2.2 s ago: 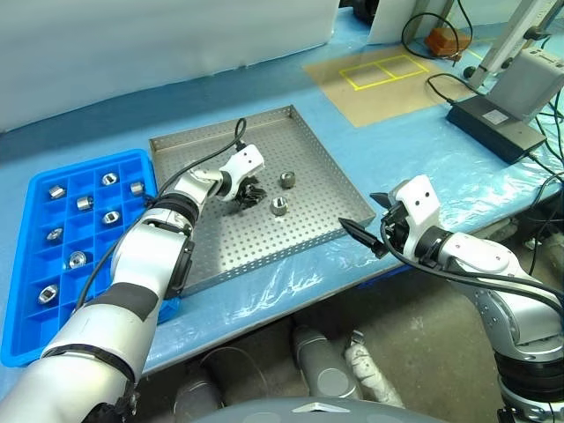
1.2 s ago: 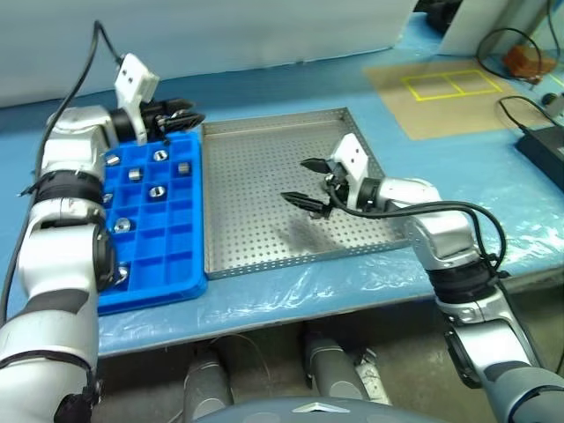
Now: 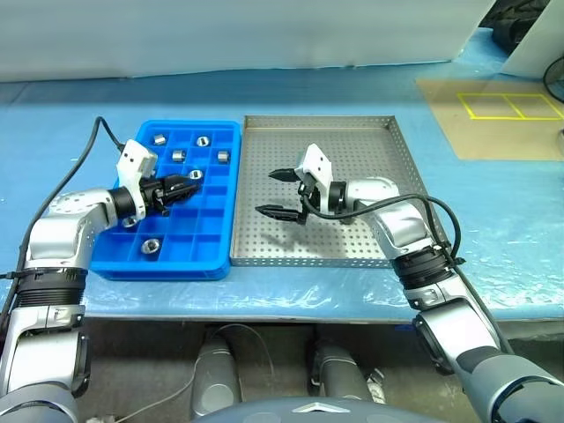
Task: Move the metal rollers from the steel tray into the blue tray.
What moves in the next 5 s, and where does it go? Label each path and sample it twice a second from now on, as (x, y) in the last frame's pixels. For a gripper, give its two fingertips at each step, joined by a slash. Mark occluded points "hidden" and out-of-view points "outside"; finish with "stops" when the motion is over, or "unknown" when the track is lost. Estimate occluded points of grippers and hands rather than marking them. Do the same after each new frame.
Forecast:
metal roller: (181, 185) (184, 203) (185, 213) (186, 223) hidden (138, 247) (124, 257) (123, 259) (121, 261) (120, 263) hidden
metal roller: (346, 217) (344, 215) (342, 215) (340, 214) (324, 209) (298, 207) (287, 207) (282, 202) (275, 196) (269, 189) (223, 152)
metal roller: hidden hidden hidden hidden (338, 184) (318, 180) hidden (294, 177) (293, 177) (291, 176) (297, 177)
left gripper: (200, 186)/(189, 177) (216, 182)/(204, 169) (230, 164)/(218, 148) (244, 145)/(232, 126) (305, 181)/(297, 160) (321, 208)/(313, 186) (310, 208)/(301, 187) (298, 201)/(289, 181) (290, 198)/(282, 182) (283, 195)/(275, 182) (243, 157)/(234, 143)
right gripper: (255, 208)/(268, 174) (266, 207)/(280, 174) (276, 204)/(293, 173) (286, 201)/(305, 171) (328, 209)/(356, 183) (343, 215)/(376, 192) (339, 216)/(372, 193) (335, 216)/(366, 192) (332, 213)/(362, 188) (329, 210)/(359, 184) (294, 202)/(316, 172)

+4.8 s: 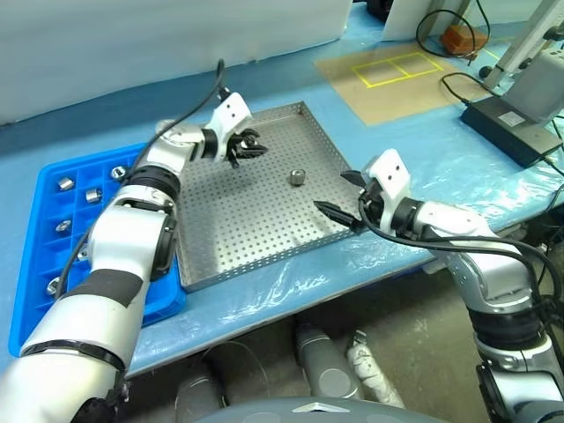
metal roller: hidden (194, 219) (206, 213) (198, 215) (198, 215) (196, 217) hidden (136, 249) (130, 255) (124, 260) (121, 262)
metal roller: (249, 144) (185, 164) (174, 178) (204, 177) (216, 186) (218, 193) hidden (159, 218) (153, 222) (146, 226) (143, 228)
metal roller: (297, 177) hidden hidden hidden hidden hidden (342, 184) (317, 179) (303, 178) (295, 180) (291, 178)
left gripper: (268, 149)/(259, 135) (207, 169)/(196, 155) (196, 182)/(185, 168) (225, 182)/(214, 170) (239, 183)/(228, 170) (262, 145)/(246, 128) (312, 166)/(297, 145) (332, 174)/(314, 161) (320, 179)/(306, 167) (306, 184)/(296, 171) (302, 183)/(294, 169)
right gripper: (314, 202)/(340, 174) (264, 202)/(280, 170) (241, 205)/(248, 169) (252, 207)/(265, 173) (262, 204)/(277, 172) (272, 200)/(290, 169) (314, 204)/(336, 176) (333, 213)/(364, 189) (336, 217)/(368, 195) stops

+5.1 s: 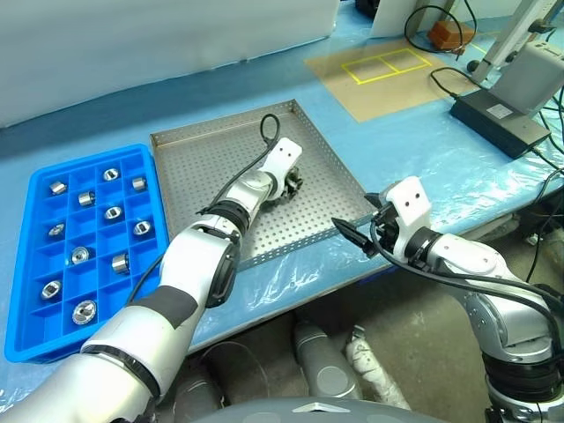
metal roller: (121, 263) (122, 262) hidden (162, 235) (172, 230) (175, 227) (179, 223) (204, 212) stops
metal roller: (142, 228) (143, 227) hidden (186, 207) (196, 203) (199, 201) (204, 197) hidden (234, 189) stops
metal roller: (290, 178) (287, 175) (293, 174) (316, 176) (320, 180) (316, 181) (274, 166) (228, 192) (223, 219) (221, 236) (222, 238)
left gripper: (301, 182)/(293, 169) (299, 159)/(279, 146) (280, 150)/(265, 131) (247, 178)/(237, 156) (240, 187)/(230, 164) (236, 182)/(225, 159) (211, 189)/(193, 164) (173, 214)/(149, 191) (163, 210)/(137, 189) (169, 207)/(144, 185) (194, 204)/(173, 182)
right gripper: (331, 219)/(364, 196) (329, 200)/(360, 177) (308, 164)/(335, 155) (289, 173)/(315, 161) (293, 179)/(315, 167) (303, 184)/(319, 175) (260, 172)/(279, 159) (218, 205)/(224, 183) (213, 234)/(220, 209) (216, 244)/(218, 210) (267, 201)/(277, 169)

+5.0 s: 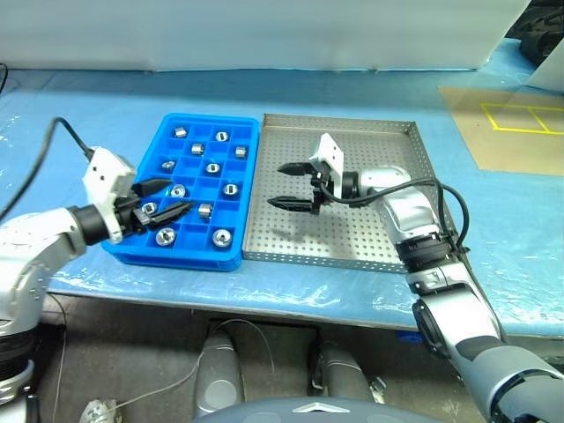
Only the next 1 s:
metal roller: (205, 211) (198, 212) (194, 213)
metal roller: (230, 189) (223, 190) (219, 190)
left gripper: (194, 204)/(173, 182) (211, 191)/(191, 170) (223, 182)/(203, 163)
right gripper: (267, 201)/(277, 169) (280, 194)/(294, 165) (287, 192)/(305, 165)

